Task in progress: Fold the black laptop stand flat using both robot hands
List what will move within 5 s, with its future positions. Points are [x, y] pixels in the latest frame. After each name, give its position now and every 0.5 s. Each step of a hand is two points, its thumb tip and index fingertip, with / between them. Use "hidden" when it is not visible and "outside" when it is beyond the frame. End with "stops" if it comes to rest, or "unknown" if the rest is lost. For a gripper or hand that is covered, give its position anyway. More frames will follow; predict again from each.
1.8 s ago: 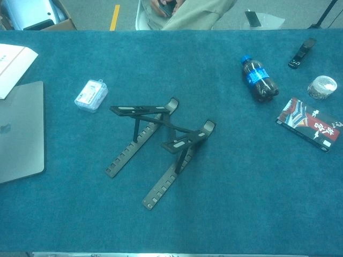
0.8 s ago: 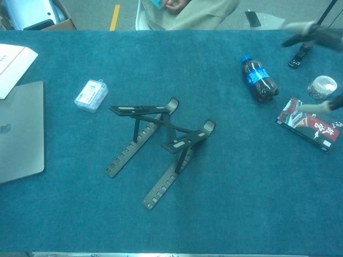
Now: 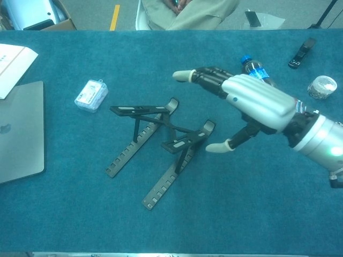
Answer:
black folding laptop stand: [160, 141] [160, 141] [160, 141] [168, 129] [174, 121] stops
left robot hand: outside outside outside outside outside outside [7, 104]/[25, 56] [33, 123]/[57, 79] [63, 135]/[94, 96] [66, 130]/[97, 91] [42, 116]/[67, 76]
right robot hand: [206, 148]/[174, 76] [186, 162]/[150, 98] [182, 149]/[148, 88] [201, 123]/[176, 58] [220, 103]/[202, 35] [236, 98]/[222, 28] [222, 102]/[205, 25] [214, 95]/[196, 20] [214, 91]/[196, 18] [207, 100]/[187, 14] [198, 119]/[172, 25]

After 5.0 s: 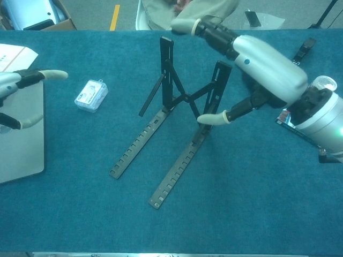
left robot hand: [42, 116]/[67, 76] [36, 116]/[60, 74] [33, 116]/[57, 75] [31, 117]/[54, 75] [29, 118]/[54, 76] [29, 118]/[52, 76] [30, 118]/[54, 76] [35, 118]/[59, 77] stops
right robot hand: [198, 119]/[172, 25] [181, 147]/[145, 66] [158, 149]/[127, 78] [140, 150]/[114, 88] [141, 146]/[121, 90] [152, 147]/[131, 91] [168, 157]/[142, 98] [190, 164]/[160, 105] [198, 165]/[166, 105] [198, 158]/[162, 84] [211, 132]/[177, 42]

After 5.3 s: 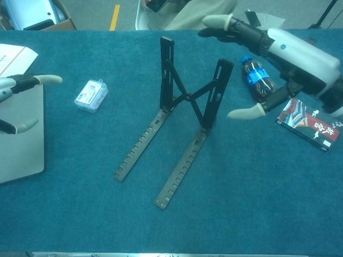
black folding laptop stand: [178, 120] [178, 120] [175, 126] [165, 145] [165, 150] stops
left robot hand: [37, 120]/[62, 81] [42, 120]/[66, 81] [37, 120]/[61, 80] [37, 118]/[61, 78] [46, 123]/[74, 84] [65, 138]/[97, 104] [80, 141]/[109, 116] [93, 145]/[108, 132] [109, 146]/[117, 146] [118, 143]/[126, 141] [118, 140]/[125, 138]
right robot hand: [229, 115]/[203, 20] [237, 123]/[213, 41] [228, 149]/[195, 66] [228, 161]/[188, 72] [235, 142]/[202, 59] [237, 136]/[204, 62] [239, 142]/[202, 81] [241, 144]/[203, 91] [234, 147]/[195, 101] [223, 151]/[183, 108] [213, 151]/[173, 111]

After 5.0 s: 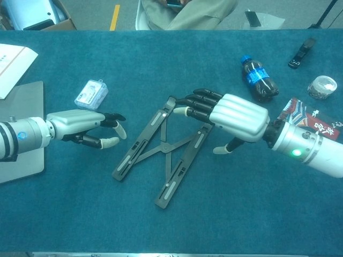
black folding laptop stand: [165, 150] [165, 150] [165, 150] [164, 150] [161, 150] [158, 153] [155, 154] [153, 154] stops
left robot hand: [118, 140]/[125, 138] [119, 140]/[126, 139] [120, 141]/[127, 140] [123, 144]/[129, 144] [124, 147]/[130, 147] [125, 149]/[129, 151] [124, 150]/[124, 155] [123, 153]/[123, 157] [123, 155]/[123, 158] [119, 152]/[126, 147] [106, 135]/[120, 118]
right robot hand: [214, 151]/[174, 111] [206, 151]/[166, 113] [201, 153]/[162, 116] [198, 152]/[157, 116] [195, 152]/[154, 115] [191, 149]/[150, 113] [187, 146]/[147, 109] [184, 143]/[143, 106] [182, 142]/[141, 105] [181, 140]/[140, 102] [182, 139]/[140, 97]

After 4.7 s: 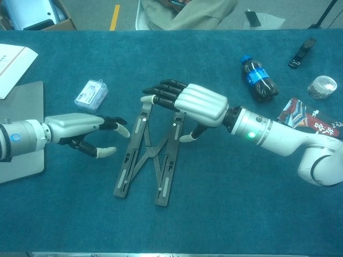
left robot hand: [115, 149]/[129, 137] [98, 122]/[113, 102] [84, 105]/[97, 82] [71, 91]/[84, 65] [65, 88]/[78, 63] [63, 87]/[76, 62] [64, 87]/[76, 63] [65, 88]/[78, 64] [67, 89]/[80, 65] stops
right robot hand: [181, 139]/[141, 99] [183, 138]/[138, 95] [183, 147]/[132, 120] [182, 156]/[126, 141] [178, 160]/[122, 151] [177, 162]/[121, 154] [176, 163]/[120, 153] [176, 162]/[120, 152] [177, 161]/[121, 150] [174, 160]/[121, 148] [172, 159]/[120, 148]

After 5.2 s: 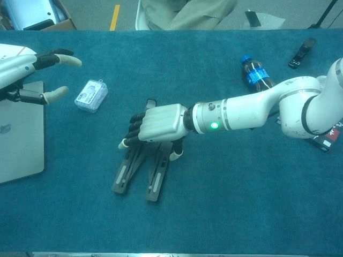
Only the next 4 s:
black folding laptop stand: [151, 151] [155, 153] [159, 152] [164, 153] stops
left robot hand: [68, 88]/[81, 64] [69, 89]/[82, 65] [69, 89]/[83, 65] [70, 89]/[83, 65] [68, 87]/[81, 62] [52, 80]/[65, 46] [21, 75]/[33, 28] [2, 76]/[11, 27] outside
right robot hand: [171, 159]/[119, 148] [171, 160]/[120, 149] [174, 160]/[123, 149] [179, 156]/[130, 145] [184, 144]/[137, 128] [207, 108]/[169, 75] [269, 70]/[252, 17] [316, 58]/[313, 1] outside

